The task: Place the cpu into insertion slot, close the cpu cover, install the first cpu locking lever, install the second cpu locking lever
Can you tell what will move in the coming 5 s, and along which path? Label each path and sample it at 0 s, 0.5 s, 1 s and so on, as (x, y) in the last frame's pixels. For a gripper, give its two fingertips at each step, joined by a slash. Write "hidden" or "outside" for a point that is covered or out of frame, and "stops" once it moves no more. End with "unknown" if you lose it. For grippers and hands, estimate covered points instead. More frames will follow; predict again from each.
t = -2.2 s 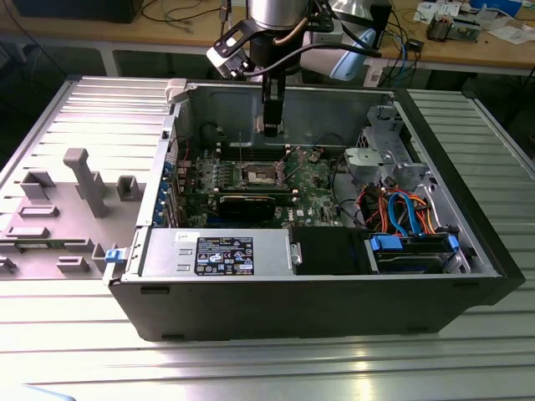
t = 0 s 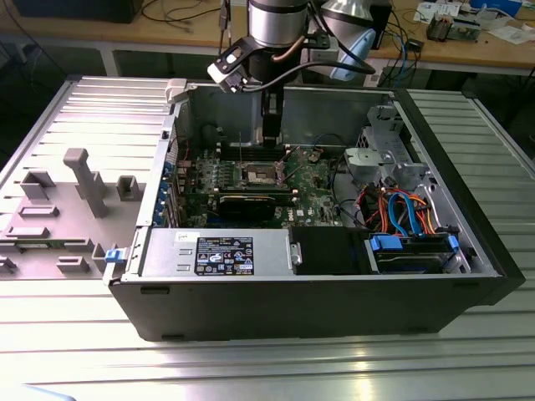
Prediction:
square silver CPU: (269, 137) (269, 140) (269, 141) (269, 141) (270, 142) (271, 142) (272, 143) (271, 145) (271, 147) (271, 149) (270, 152)
gripper: (269, 147)/(269, 131) (269, 151)/(269, 135) (269, 151)/(269, 135) (269, 151)/(269, 135) (269, 151)/(269, 135) (272, 151)/(272, 135) (272, 152)/(272, 136) (272, 152)/(272, 136) (272, 154)/(272, 138) (271, 158)/(271, 142) (271, 160)/(271, 144)

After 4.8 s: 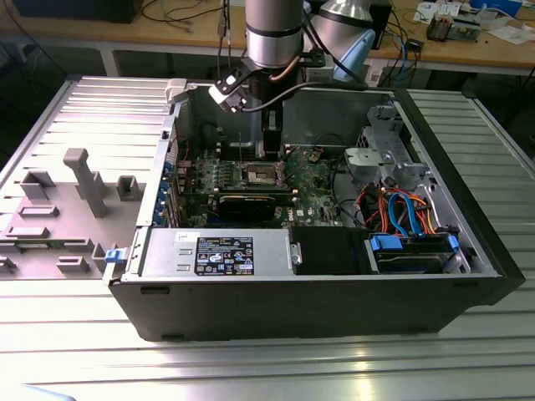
square silver CPU: (270, 151) (269, 153) (269, 155) (268, 157) (268, 158) (268, 160) (268, 161) (268, 162) stops
gripper: (271, 160)/(271, 144) (270, 161)/(270, 145) (269, 163)/(269, 147) (269, 164)/(268, 148) (269, 165)/(268, 148) (269, 165)/(268, 149) (269, 166)/(268, 150) (269, 170)/(268, 154) stops

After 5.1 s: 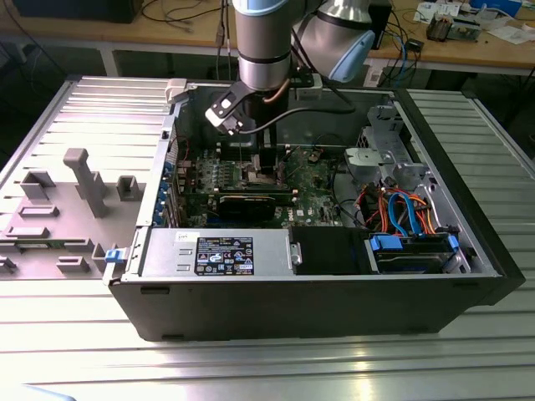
gripper: (266, 173)/(265, 157) (264, 176)/(263, 160) (263, 180)/(262, 164) (263, 183)/(262, 167) (263, 183)/(262, 167) (263, 183)/(262, 167) (262, 185)/(262, 169) (262, 185)/(262, 169) (262, 186)/(262, 167) (262, 184)/(262, 165) (262, 179)/(262, 163)

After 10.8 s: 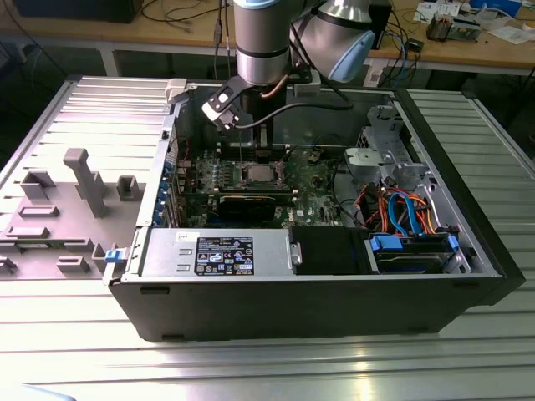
gripper: (263, 162)/(263, 162) (263, 162)/(263, 162) (263, 160)/(263, 160) (263, 157)/(263, 157) (263, 157)/(263, 157) (264, 157)/(264, 157) (264, 157)/(264, 157) (264, 156)/(264, 156) (265, 153)/(265, 152) (265, 147)/(265, 147) (265, 145)/(265, 145)

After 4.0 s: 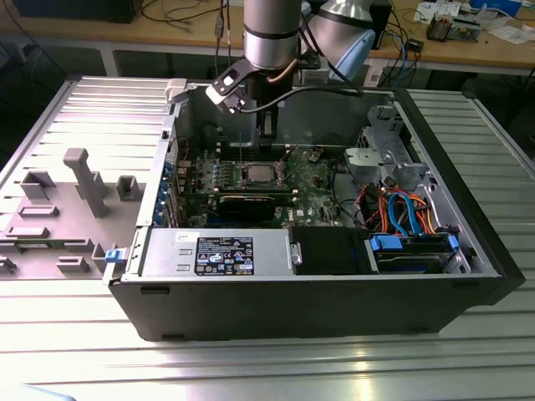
gripper: (265, 153)/(265, 152) (265, 147)/(265, 147) (265, 145)/(265, 145) (265, 145)/(265, 145) (266, 145)/(266, 145) (266, 145)/(266, 145) (267, 140)/(267, 140) (267, 140)/(267, 140) (269, 140)/(269, 140) stops

